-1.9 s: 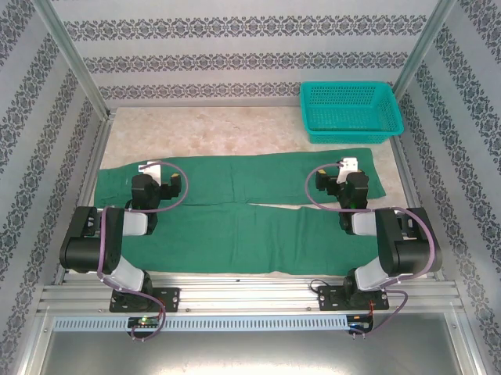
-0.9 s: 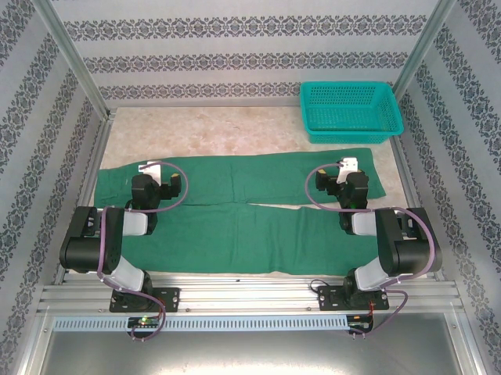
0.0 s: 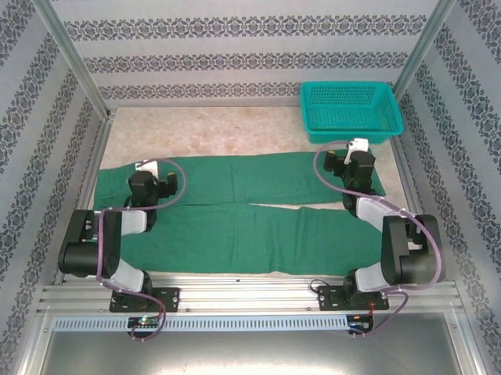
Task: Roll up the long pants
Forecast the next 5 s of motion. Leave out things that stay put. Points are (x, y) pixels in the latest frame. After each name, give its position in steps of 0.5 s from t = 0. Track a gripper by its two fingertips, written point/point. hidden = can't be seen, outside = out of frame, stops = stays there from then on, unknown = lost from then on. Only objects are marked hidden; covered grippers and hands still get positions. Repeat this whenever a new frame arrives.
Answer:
robot's left gripper: (143, 176)/(170, 175) (125, 148)/(153, 142) (93, 174)/(116, 159) (98, 177)/(119, 161) (98, 177)/(115, 159) (108, 169)/(108, 168) (110, 174)/(111, 173) (114, 171)/(114, 171) (115, 172)/(116, 171) (116, 170)/(117, 169) (118, 168)/(119, 167)
robot's right gripper: (333, 153)/(360, 157) (344, 153)/(371, 161) (339, 157)/(366, 165) (338, 159)/(364, 167) (338, 158)/(364, 166) (347, 158)/(373, 168) (361, 157)/(384, 170) (361, 164)/(380, 176) (359, 166)/(381, 179) (365, 173)/(379, 181) (371, 176)/(371, 176)

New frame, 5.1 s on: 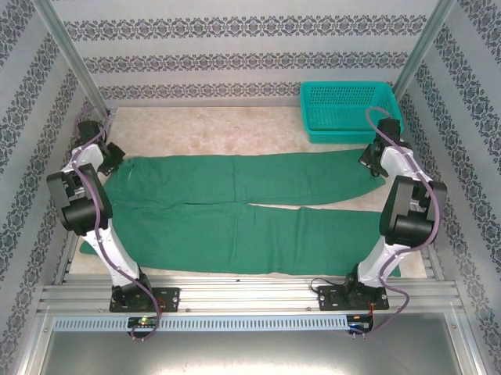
green long pants: (240, 212) (239, 205) (239, 196) (237, 198) (236, 201) (236, 203) (236, 204) stops
robot's left gripper: (117, 162)/(118, 161) (104, 140)/(105, 139) (94, 125)/(95, 124) (92, 142)/(93, 141) (91, 133)/(92, 132) (94, 136)/(94, 135) (94, 145)/(94, 144) (85, 151)/(86, 150) (88, 154)/(89, 153) (91, 155)/(91, 154) (96, 154)/(97, 153)
robot's right gripper: (374, 165)/(374, 165) (382, 151)/(383, 152) (393, 137)/(394, 137) (383, 159)/(383, 160) (371, 159)/(372, 160) (367, 147)/(383, 160) (364, 172)/(371, 177) (361, 192)/(362, 193) (362, 171)/(375, 179) (357, 163)/(373, 171) (357, 173)/(372, 179)

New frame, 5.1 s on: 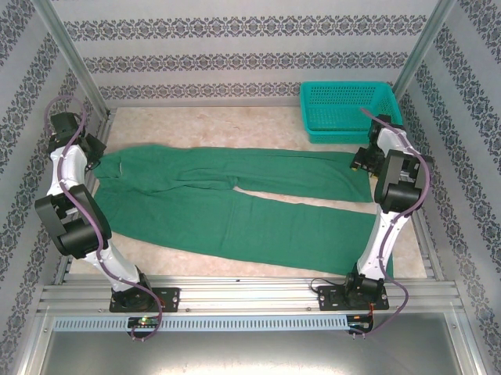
green long pants: (234, 206) (235, 206) (238, 205) (240, 195) (241, 192) (242, 209) (243, 210) (244, 212) (244, 214) (242, 217) (239, 219)
robot's left gripper: (96, 154)/(97, 153) (96, 154)/(97, 153) (109, 148)/(110, 147) (96, 123)/(96, 122) (87, 125)/(88, 124) (77, 169)/(78, 168) (82, 181)/(83, 180) (86, 132)/(86, 130) (101, 169)/(102, 168) (89, 192)/(89, 191) (84, 199)/(85, 187)
robot's right gripper: (357, 170)/(371, 176) (362, 171)/(362, 171) (372, 155)/(373, 156) (383, 133)/(383, 133) (391, 137)/(392, 137) (393, 182)/(393, 183) (395, 208)/(395, 209) (390, 207)/(390, 208) (391, 202)/(391, 203) (385, 223)/(385, 224) (391, 228)/(396, 239)

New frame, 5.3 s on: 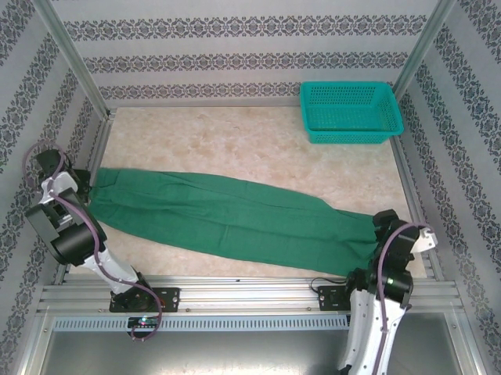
green long pants: (238, 221) (238, 221) (238, 221) (238, 221) (238, 217) (239, 206) (238, 198) (231, 194) stops
robot's left gripper: (84, 194)/(86, 180) (126, 140)/(126, 140) (194, 190)/(194, 190) (216, 216)/(216, 216) (231, 210)/(231, 210) (242, 196)/(242, 196) (227, 187)/(227, 187) (215, 183)/(220, 183) (169, 168)/(183, 163) (138, 181)/(155, 172) (109, 200)/(124, 186)
robot's right gripper: (390, 215)/(401, 241) (338, 177)/(339, 178) (294, 213)/(294, 213) (296, 232)/(296, 232) (308, 232)/(308, 233) (304, 202)/(304, 202) (320, 189)/(320, 189) (320, 183)/(322, 184) (345, 175)/(360, 184) (354, 176)/(368, 185) (353, 174)/(366, 183)

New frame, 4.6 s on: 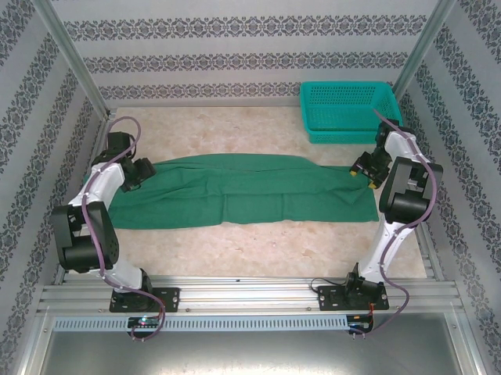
robot's left gripper: (133, 182)/(149, 173) (109, 201)/(124, 186) (123, 198)/(123, 198) (120, 193)/(120, 193) (119, 193)/(119, 193) (108, 186)/(108, 186) (108, 183)/(108, 183) (110, 188)/(110, 188) (105, 184)/(105, 184) (105, 198)/(105, 198) (100, 222)/(104, 216)
robot's right gripper: (355, 176)/(369, 185) (353, 174)/(366, 183) (353, 174)/(364, 183) (358, 175)/(369, 184) (364, 174)/(365, 174) (384, 144)/(384, 145) (390, 125)/(391, 125) (390, 170)/(390, 170) (397, 162)/(398, 163) (395, 181)/(395, 181) (390, 203)/(390, 204)

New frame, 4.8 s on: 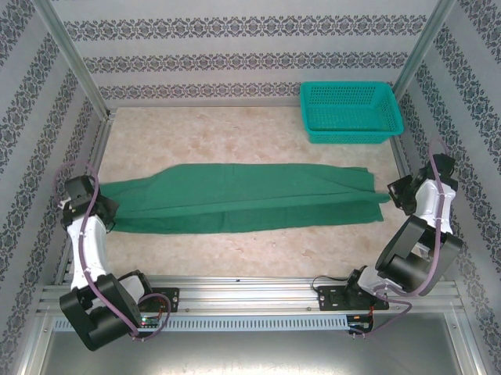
green long pants: (236, 199) (236, 203) (236, 203) (236, 203) (236, 203) (236, 203) (239, 199) (247, 193) stops
robot's left gripper: (106, 214)/(106, 214) (93, 231)/(101, 214) (100, 223)/(105, 212) (110, 222)/(111, 221) (91, 204)/(98, 191) (109, 213)/(111, 209) (109, 205)/(111, 202) (123, 188)/(124, 187) (118, 189)/(120, 186) (118, 177)/(121, 173) (124, 174)/(126, 172)
robot's right gripper: (393, 197)/(393, 198) (391, 200)/(395, 208) (342, 163)/(350, 168) (325, 180)/(325, 180) (314, 187)/(315, 187) (310, 189)/(311, 189) (319, 194)/(319, 194) (343, 193)/(343, 194) (361, 176)/(372, 185) (378, 200)/(395, 221) (381, 205)/(395, 223)

